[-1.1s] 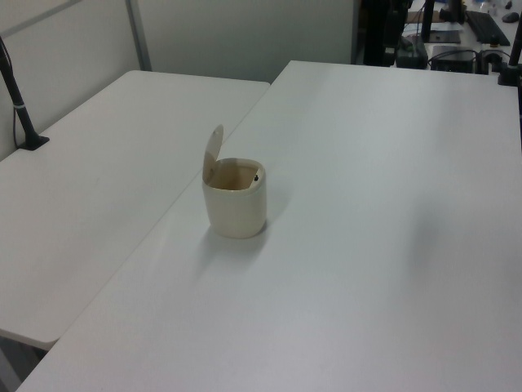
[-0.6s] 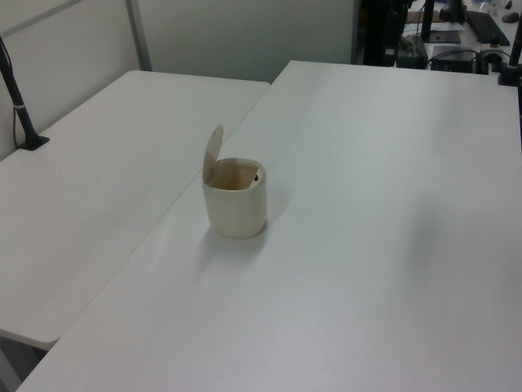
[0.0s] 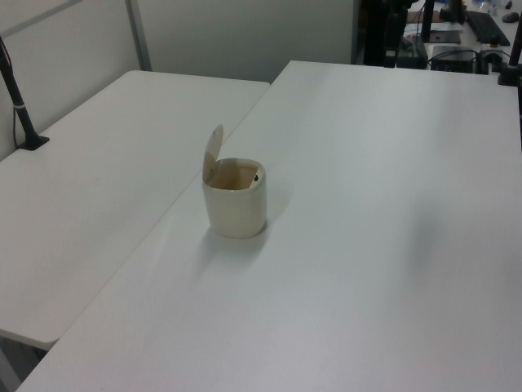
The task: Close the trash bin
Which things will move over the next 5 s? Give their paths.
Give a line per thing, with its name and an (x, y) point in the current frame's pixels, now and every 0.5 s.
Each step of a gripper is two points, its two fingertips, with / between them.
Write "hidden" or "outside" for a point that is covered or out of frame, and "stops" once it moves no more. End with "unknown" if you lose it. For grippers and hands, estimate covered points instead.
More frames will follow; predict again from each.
cream trash bin lid: (213, 153) (213, 153) (213, 153) (213, 153) (213, 153) (213, 153) (213, 153) (215, 153) (220, 155) (226, 165) (231, 173)
gripper: (393, 53)/(389, 68) (380, 70)/(379, 82) (316, 101)/(316, 101) (246, 98)/(246, 98) (213, 103)/(213, 103) (207, 122)/(207, 121) (207, 129)/(206, 128) (207, 138)/(207, 138) (218, 141)/(218, 141) (231, 156)/(231, 156) (239, 173)/(239, 173)

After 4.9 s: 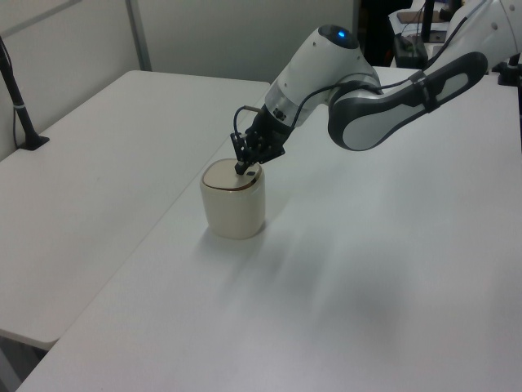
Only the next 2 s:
gripper: (238, 171)/(238, 171) (241, 176)/(241, 176) (248, 170)/(248, 170) (308, 109)/(307, 109) (389, 66)/(383, 69)

